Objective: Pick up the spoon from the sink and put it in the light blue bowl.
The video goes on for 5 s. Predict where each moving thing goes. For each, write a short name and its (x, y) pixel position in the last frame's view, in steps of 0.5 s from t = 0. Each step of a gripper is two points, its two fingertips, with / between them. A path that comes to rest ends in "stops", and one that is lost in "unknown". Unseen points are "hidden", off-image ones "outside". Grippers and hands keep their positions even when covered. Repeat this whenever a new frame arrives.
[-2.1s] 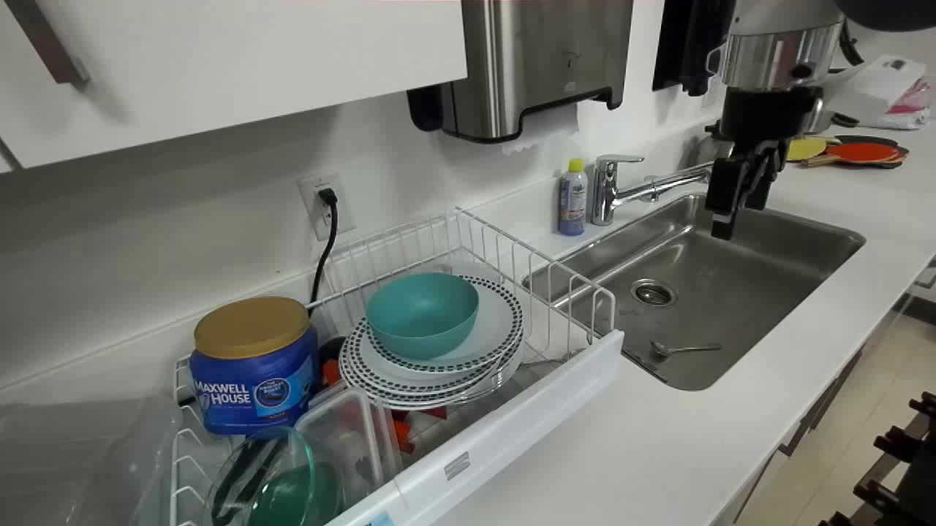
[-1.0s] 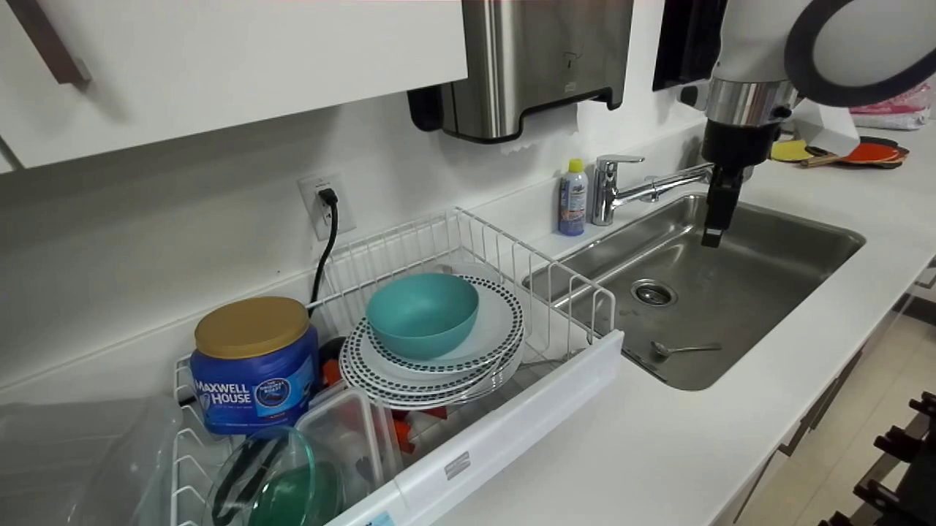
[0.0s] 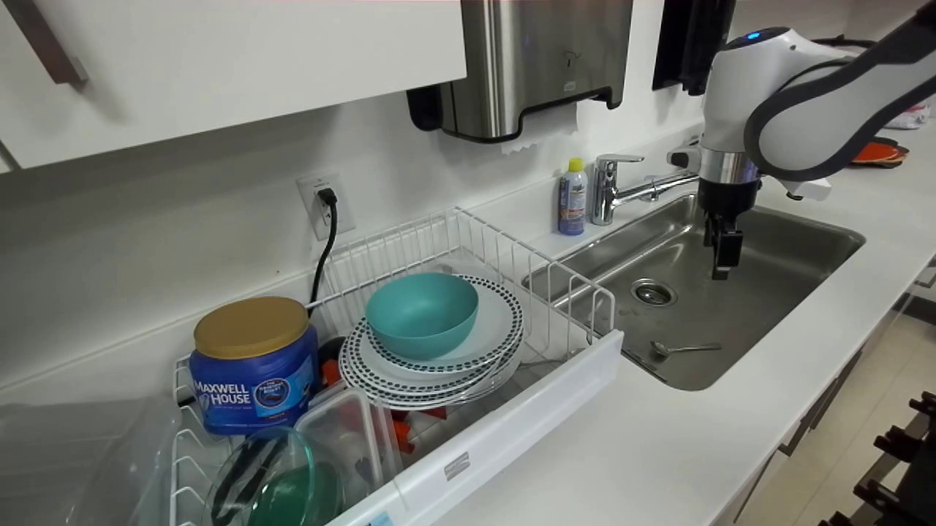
metal spoon: (683, 349) (683, 349) (683, 349) (683, 349) (683, 349) (683, 349) (683, 349) (683, 349) (683, 347) (684, 330) (684, 312)
gripper: (709, 247)/(718, 277) (691, 274)/(709, 304) (681, 302)/(706, 329) (681, 315)/(705, 342) (681, 318)/(706, 345) (679, 325)/(704, 352) (674, 331)/(698, 357) (674, 334)/(698, 361) (675, 338)/(688, 354) (679, 342)/(681, 344) (678, 331)/(680, 334)

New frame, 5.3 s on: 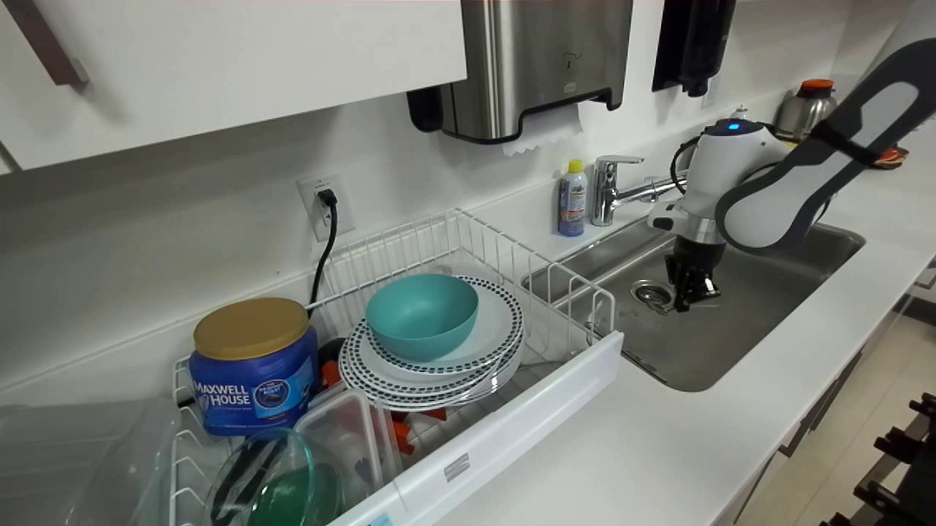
metal spoon: (684, 301) (696, 254) (705, 226) (688, 229) (629, 235) (570, 241) (506, 253) (478, 259) (468, 264) (452, 280) (434, 306)
gripper: (679, 307)/(681, 309) (677, 262)/(680, 264) (688, 237)/(692, 240) (676, 235)/(680, 238) (618, 229)/(623, 232) (554, 240)/(559, 244) (478, 258)/(482, 261) (461, 260)/(465, 264) (451, 261)/(455, 264) (440, 278)/(444, 281) (423, 290)/(427, 293)

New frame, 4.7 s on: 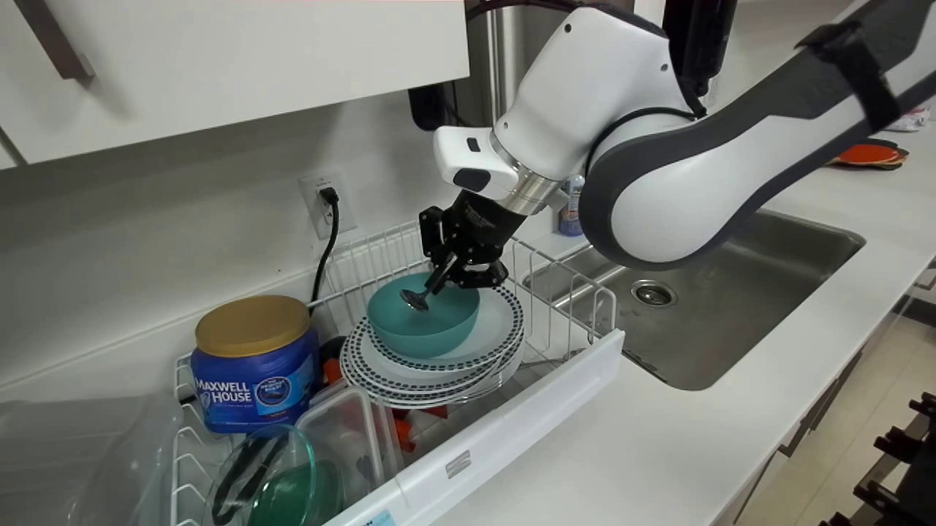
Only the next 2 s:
metal spoon: (445, 289) (424, 321) stops
gripper: (431, 284)/(435, 288) (415, 288)/(427, 298) (403, 251)/(441, 287) (435, 198)/(480, 244) (497, 187)/(543, 231)

